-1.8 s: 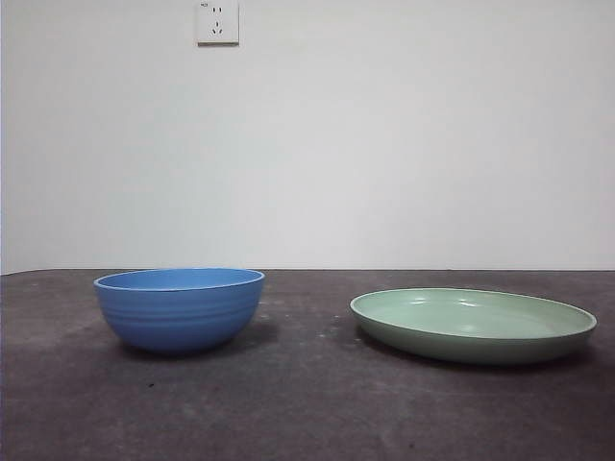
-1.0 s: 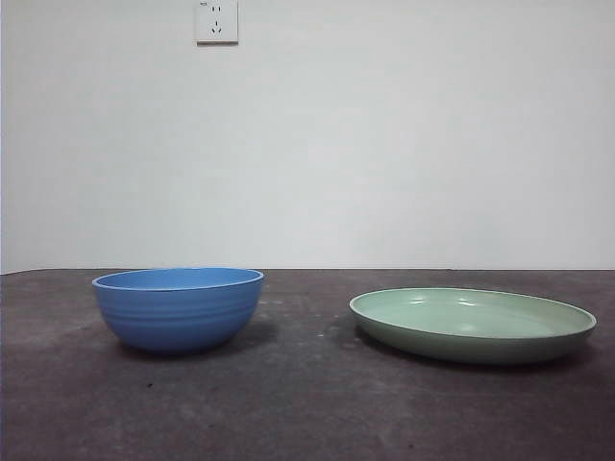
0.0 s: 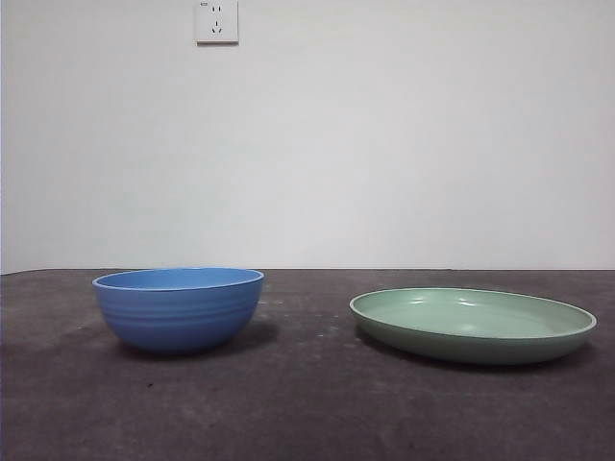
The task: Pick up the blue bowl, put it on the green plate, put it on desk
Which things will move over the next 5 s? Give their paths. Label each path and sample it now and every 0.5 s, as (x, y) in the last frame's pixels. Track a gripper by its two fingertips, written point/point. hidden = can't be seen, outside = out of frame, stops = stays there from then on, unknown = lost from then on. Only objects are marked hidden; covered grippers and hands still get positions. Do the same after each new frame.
blue bowl: (179, 309) (179, 309) (179, 309) (179, 309) (179, 309) (179, 309) (179, 309) (187, 297) (257, 237) (391, 200) (453, 291)
left gripper: outside outside (9, 67)/(22, 53) (40, 27)/(48, 21) (15, 115)/(78, 61) (53, 197)/(122, 163) (94, 265)/(151, 254) (123, 280)/(145, 278) (189, 225)/(201, 223) (322, 199)/(333, 194) (377, 281)/(392, 278)

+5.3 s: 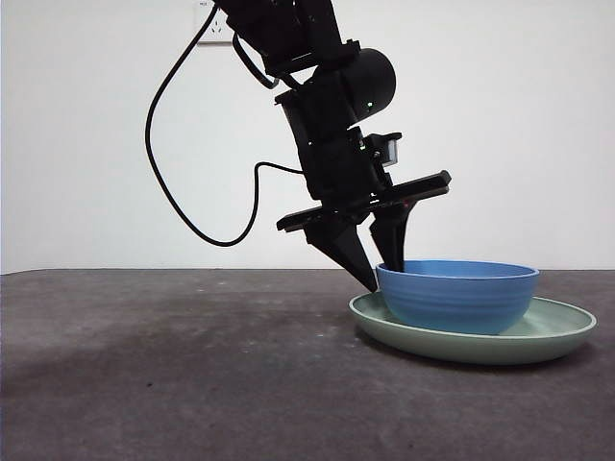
blue bowl: (457, 299) (457, 299) (457, 299) (457, 299) (457, 299) (457, 299) (457, 299) (457, 299) (457, 299) (455, 299) (447, 272)
green plate: (473, 326) (473, 326) (473, 326) (473, 326) (473, 326) (473, 326) (473, 326) (473, 326) (473, 326) (471, 326) (463, 299)
left gripper: (374, 290)/(400, 285) (352, 163)/(388, 152) outside (120, 10)/(149, 1) (93, 61)/(122, 8) stops
right gripper: outside outside outside outside outside outside outside (558, 258)/(613, 272) (549, 300)/(594, 311) (557, 319)/(574, 322) (551, 292)/(561, 294)

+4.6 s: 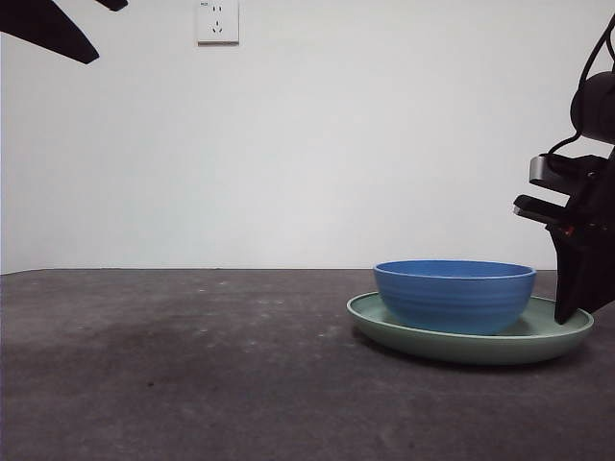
blue bowl: (455, 299) (445, 264) (423, 230) (351, 207) (293, 230) (289, 276) (284, 295) stops
green plate: (470, 326) (461, 291) (437, 259) (360, 237) (300, 259) (297, 306) (295, 323) stops
right gripper: (560, 323)/(570, 324) (549, 283)/(558, 285) (525, 247)/(533, 250) (452, 232)/(460, 236) (395, 255)/(403, 259) (392, 299)/(400, 302) (385, 305)/(405, 313) (387, 289)/(423, 308) (416, 181)/(456, 203) (482, 78)/(518, 97) (540, 0)/(572, 16)

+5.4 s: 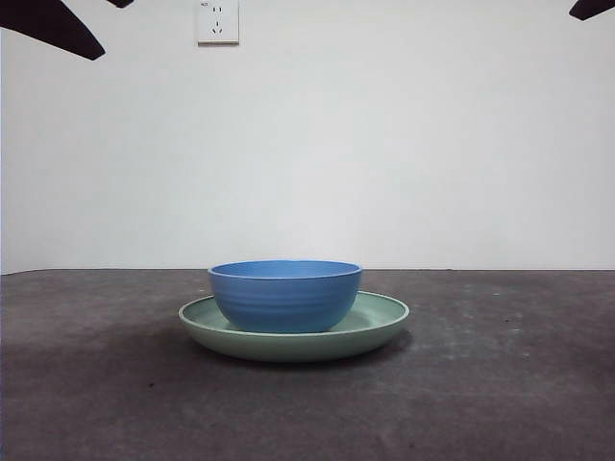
left gripper: (100, 57)/(128, 5) (107, 41)/(120, 21) (110, 37)/(117, 27) (110, 37)/(117, 27) outside outside outside outside outside outside outside
right gripper: (542, 0)/(573, 16) (556, 0)/(570, 4) outside outside outside outside outside outside outside outside outside

